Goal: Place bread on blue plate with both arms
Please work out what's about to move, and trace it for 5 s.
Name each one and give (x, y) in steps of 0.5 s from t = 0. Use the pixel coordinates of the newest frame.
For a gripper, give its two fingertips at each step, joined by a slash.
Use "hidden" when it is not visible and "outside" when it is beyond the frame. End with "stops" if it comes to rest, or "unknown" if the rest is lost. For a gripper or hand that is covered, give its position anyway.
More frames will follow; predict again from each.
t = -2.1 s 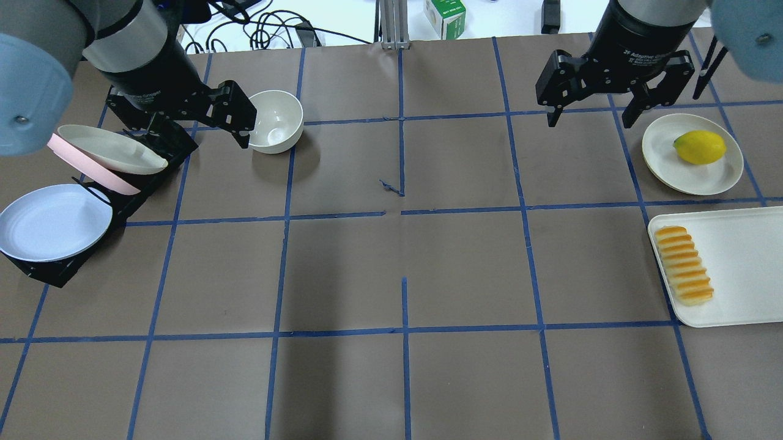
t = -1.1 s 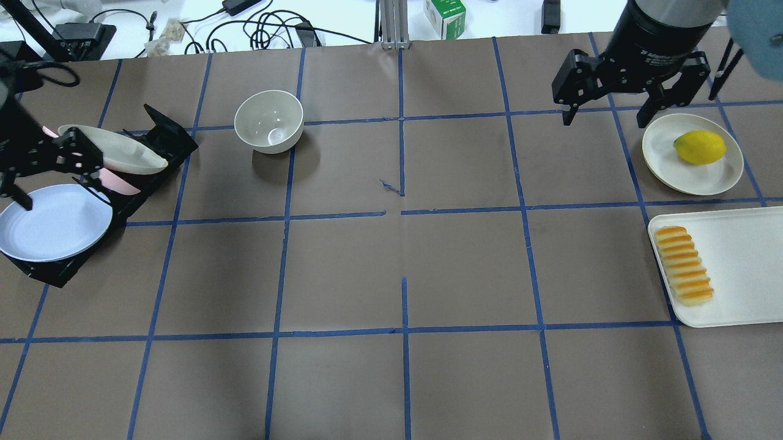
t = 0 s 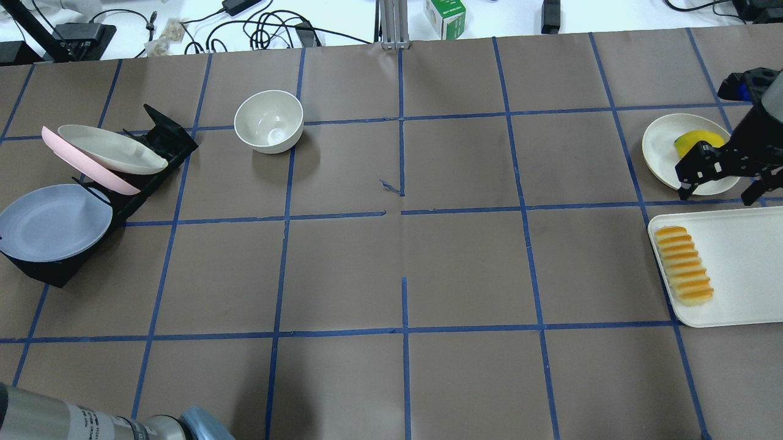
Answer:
blue plate: (54, 222) (53, 224) (53, 225) (53, 226) (54, 226) (54, 226) (55, 226) (58, 226) (54, 228) (50, 232) (83, 245)
ridged yellow bread: (684, 265) (684, 265) (684, 265) (684, 265) (684, 265) (684, 265) (687, 262) (693, 257) (707, 238) (719, 220) (713, 211)
robot's left gripper: outside outside/(13, 233) outside/(12, 246) (2, 242)/(2, 242) outside outside outside/(24, 235) (13, 245)/(13, 245) (2, 244)/(2, 244) outside (26, 267)/(26, 267)
robot's right gripper: (682, 196)/(741, 201) (676, 218)/(731, 221) (665, 228)/(716, 231) (657, 234)/(706, 238) (662, 244)/(710, 246) (659, 253)/(705, 255) (669, 258)/(689, 259) (682, 250)/(689, 250) (704, 222)/(712, 222) (715, 202)/(721, 202) (707, 201)/(712, 201)

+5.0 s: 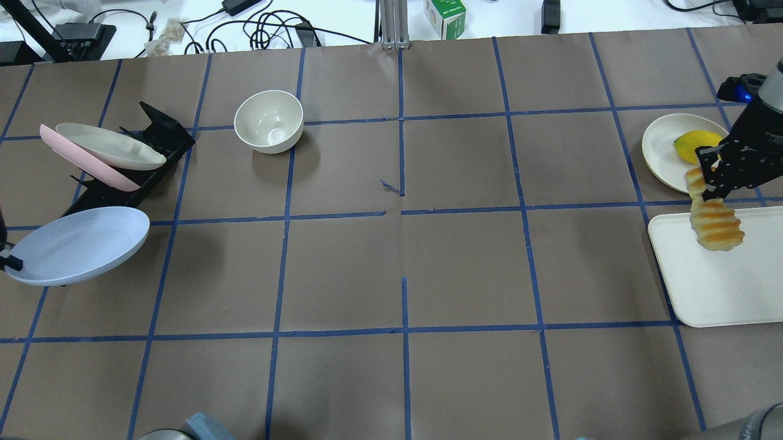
blue plate: (77, 246) (217, 227) (334, 218) (377, 222) (387, 231) stops
ridged yellow bread: (713, 211) (703, 212) (698, 213) (675, 208) (633, 200) (582, 197) (492, 217) (427, 234) (393, 241) stops
robot's left gripper: (20, 267)/(20, 267) (166, 247)/(166, 247) (288, 235)/(288, 235) (347, 238)/(347, 238) (332, 226)/(355, 214) (240, 168)/(288, 156) (151, 141)/(212, 135) (178, 132)/(244, 133) (154, 127)/(219, 118) stops
robot's right gripper: (707, 201)/(712, 201) (696, 201)/(702, 202) (692, 202)/(697, 203) (679, 198)/(685, 199) (632, 190)/(637, 190) (561, 187)/(566, 187) (468, 208)/(473, 208) (411, 226)/(416, 227) (390, 230)/(394, 230) (383, 232)/(398, 233) (371, 213)/(416, 218)

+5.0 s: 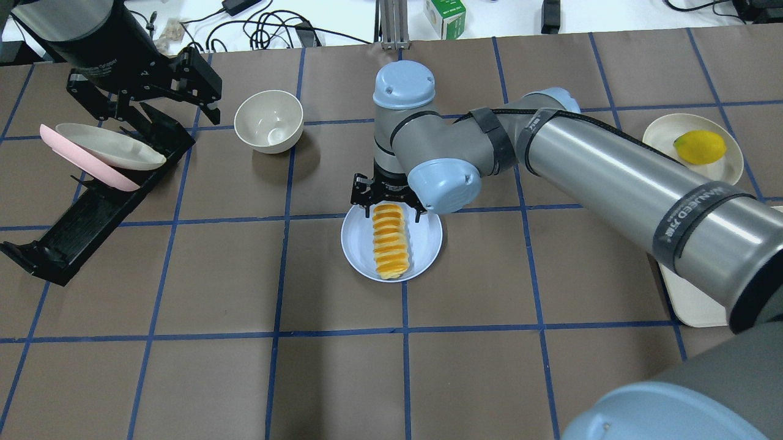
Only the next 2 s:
robot's right gripper: (371, 215)/(415, 220) (423, 168)/(475, 175) (519, 131)/(581, 138) (550, 128)/(618, 136) (547, 131)/(614, 138)

